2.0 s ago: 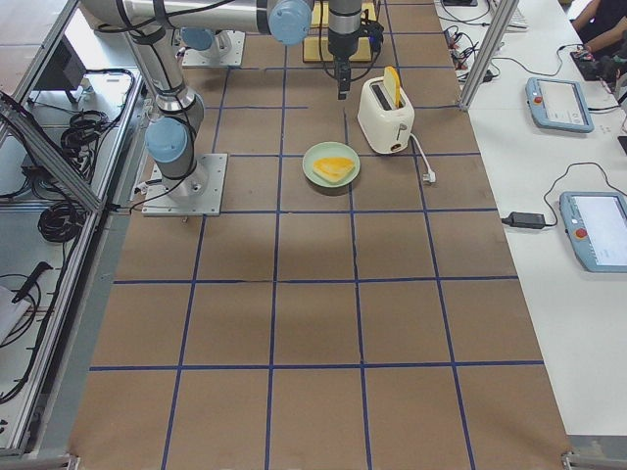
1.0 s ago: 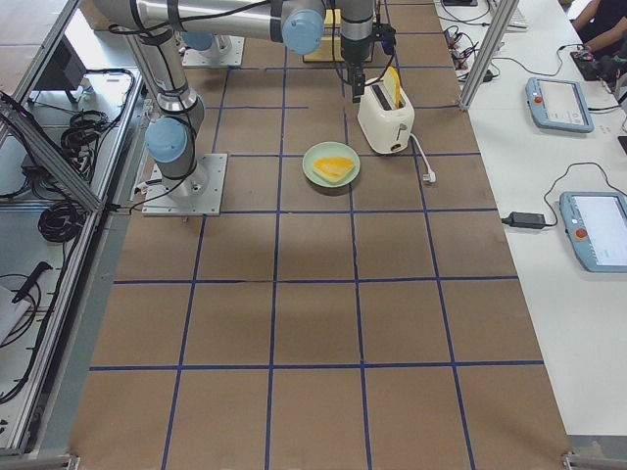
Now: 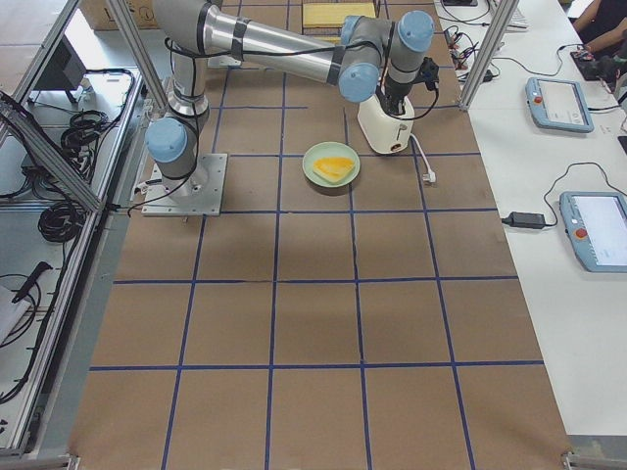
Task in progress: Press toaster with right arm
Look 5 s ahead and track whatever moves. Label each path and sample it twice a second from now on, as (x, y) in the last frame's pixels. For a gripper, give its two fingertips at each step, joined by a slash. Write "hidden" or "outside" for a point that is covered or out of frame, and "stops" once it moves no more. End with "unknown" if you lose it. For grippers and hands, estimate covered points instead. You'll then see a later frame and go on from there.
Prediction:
black robot gripper: (394, 115)/(394, 112) (399, 117)/(399, 114) (404, 120)/(403, 117) (405, 123)/(404, 120) stops

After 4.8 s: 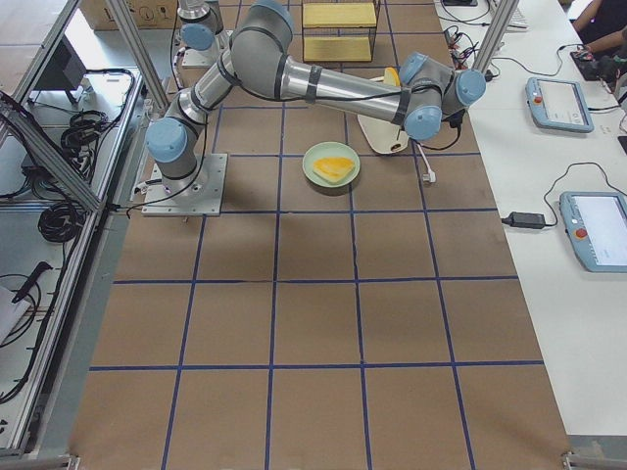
black robot gripper: (405, 125)/(404, 122) (405, 129)/(404, 126) (404, 135)/(403, 132) (404, 138)/(403, 135) (404, 141)/(403, 138) (404, 134)/(403, 131) (404, 127)/(404, 124) (400, 116)/(400, 113) (392, 101)/(392, 98) (383, 86)/(383, 83) (365, 88)/(365, 85)

